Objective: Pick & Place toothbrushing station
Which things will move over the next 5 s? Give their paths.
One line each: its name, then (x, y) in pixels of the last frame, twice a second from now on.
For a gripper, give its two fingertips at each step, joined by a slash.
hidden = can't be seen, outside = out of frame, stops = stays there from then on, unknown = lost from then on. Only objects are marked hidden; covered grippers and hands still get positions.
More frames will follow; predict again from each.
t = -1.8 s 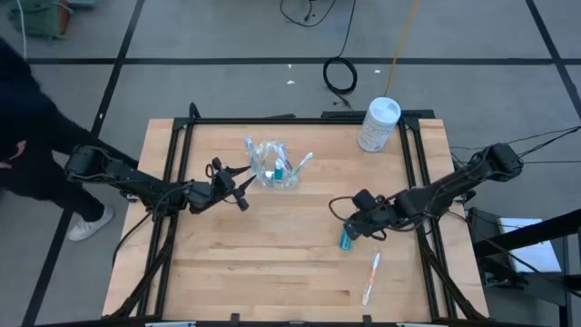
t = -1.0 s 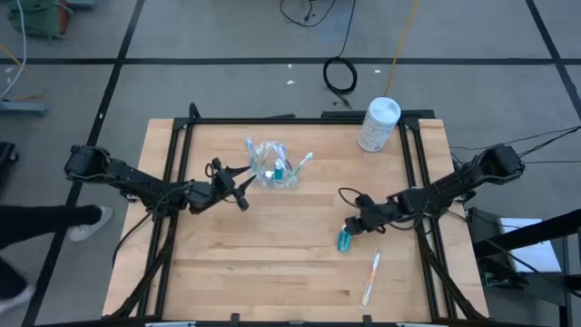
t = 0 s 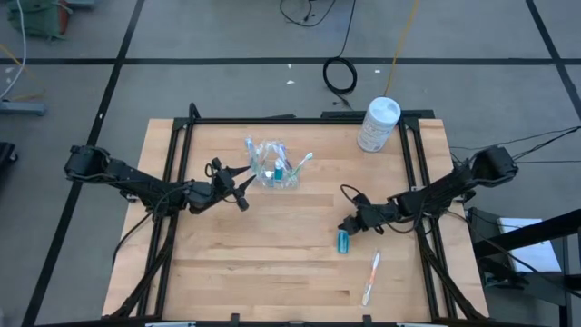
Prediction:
teal mouthwash bottle: (342, 239) (341, 240) (339, 240) (339, 241) (340, 242) (344, 245) (347, 249) (347, 249) (345, 253) (329, 223) (319, 186)
robot's right gripper: (341, 227)/(346, 225) (342, 228)/(344, 227) (331, 230)/(331, 228) (342, 242)/(341, 236) (343, 246)/(341, 237) (349, 247)/(346, 239) (357, 249)/(352, 240) (358, 251)/(354, 242) (354, 252)/(351, 245) (333, 228)/(333, 221) (326, 188)/(328, 182)

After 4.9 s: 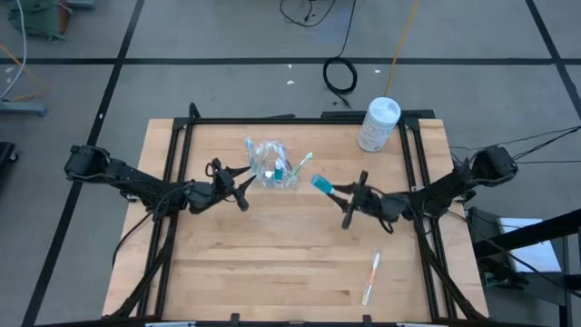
teal mouthwash bottle: (324, 185) (299, 189) (281, 186) (277, 177) stops
robot's right gripper: (326, 194)/(329, 188) (307, 199)/(307, 193) (285, 189)/(282, 185) (288, 171)/(285, 170) (290, 166)/(286, 166) (288, 171)/(282, 171) (286, 175)/(279, 175) (297, 177)/(294, 173) (302, 194)/(300, 189) (347, 230)/(350, 222) (370, 266)/(376, 261)

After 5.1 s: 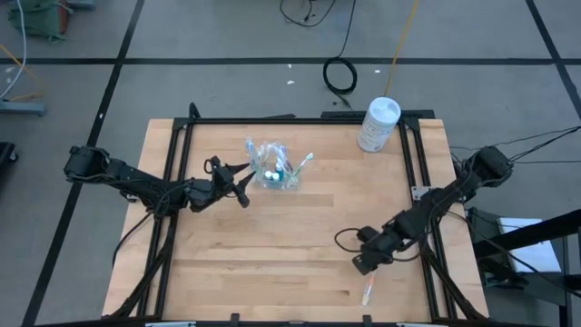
orange and white toothbrush: (371, 278) (371, 278) (371, 278) (370, 278) (363, 267) (357, 261) (353, 255) (339, 253) (337, 252) (332, 251) (320, 243)
robot's left gripper: (250, 164)/(256, 172) (251, 165)/(257, 173) (251, 165)/(257, 173) (251, 165)/(257, 173) (251, 165)/(257, 173) (251, 165)/(257, 173) (251, 165)/(257, 173) (251, 165)/(257, 173) (251, 165)/(257, 173) (251, 165)/(257, 173) (265, 192)/(265, 201)
robot's right gripper: (366, 269)/(372, 265) (377, 267)/(385, 265) (370, 264)/(378, 261) (370, 265)/(375, 260) (347, 250)/(349, 243) (351, 254)/(351, 246) (342, 254)/(341, 248) (328, 254)/(326, 248) (326, 254)/(325, 247) (327, 256)/(326, 250) (309, 251)/(308, 249)

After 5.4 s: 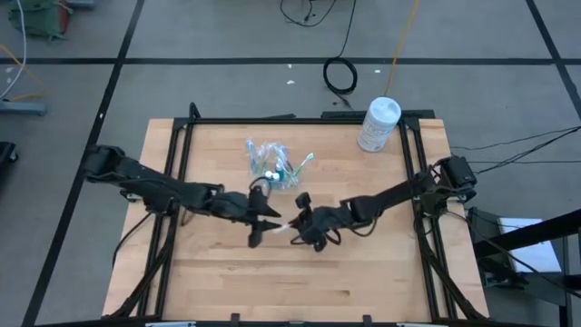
orange and white toothbrush: (298, 221) (299, 220) (299, 220) (298, 219) (296, 214) (295, 207) (296, 193) (296, 188) (297, 187) stops
robot's left gripper: (280, 216)/(281, 225) (285, 214)/(287, 222) (287, 216)/(289, 220) (291, 218)/(292, 227) (289, 217)/(290, 221) (289, 216)/(289, 216) (292, 191)/(293, 192) (295, 191)/(296, 192) (295, 191)/(295, 192) (294, 190)/(295, 193) (293, 188)/(293, 188)
robot's right gripper: (290, 226)/(289, 225) (290, 223)/(290, 222) (295, 224)/(294, 223) (292, 220)/(292, 219) (291, 218)/(290, 216) (294, 214)/(294, 209) (312, 206)/(313, 200) (316, 196)/(316, 189) (300, 197)/(299, 190) (300, 193)/(299, 191) (297, 197)/(297, 196)

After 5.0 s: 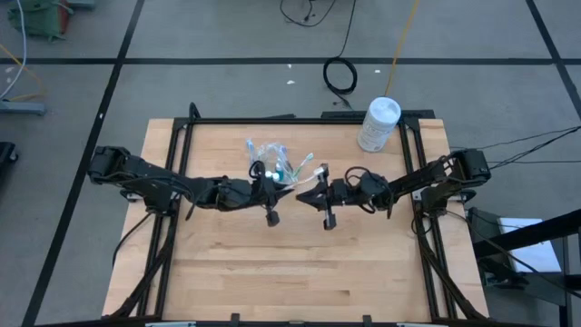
orange and white toothbrush: (300, 183) (301, 187) (301, 189) (301, 189) (299, 188) (294, 184) (293, 175) (295, 172) stops
robot's left gripper: (293, 188)/(293, 188) (294, 193)/(294, 194) (294, 194)/(294, 195) (294, 192)/(294, 193) (293, 189)/(294, 192) (289, 184)/(293, 196) (289, 183)/(293, 194) (289, 185)/(293, 195) (289, 185)/(293, 195) (289, 185)/(292, 195) (281, 181)/(285, 191)
robot's right gripper: (297, 197)/(297, 196) (296, 200)/(295, 192) (297, 199)/(297, 187) (299, 194)/(299, 187) (298, 190)/(298, 189) (295, 185)/(296, 184) (295, 168)/(296, 167) (296, 169)/(296, 168) (295, 176)/(295, 175) (294, 181)/(295, 175) (312, 179)/(313, 172)

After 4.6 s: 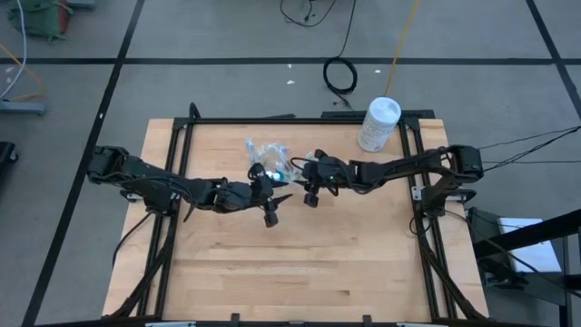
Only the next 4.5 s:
robot's left gripper: (289, 184)/(292, 194) (277, 179)/(280, 189) (239, 173)/(240, 184) (229, 178)/(231, 189) (227, 183)/(228, 194) stops
robot's right gripper: (294, 181)/(296, 174) (316, 178)/(319, 171) (342, 194)/(343, 187) (361, 193)/(361, 185) (369, 194)/(369, 186) (365, 196)/(365, 188) stops

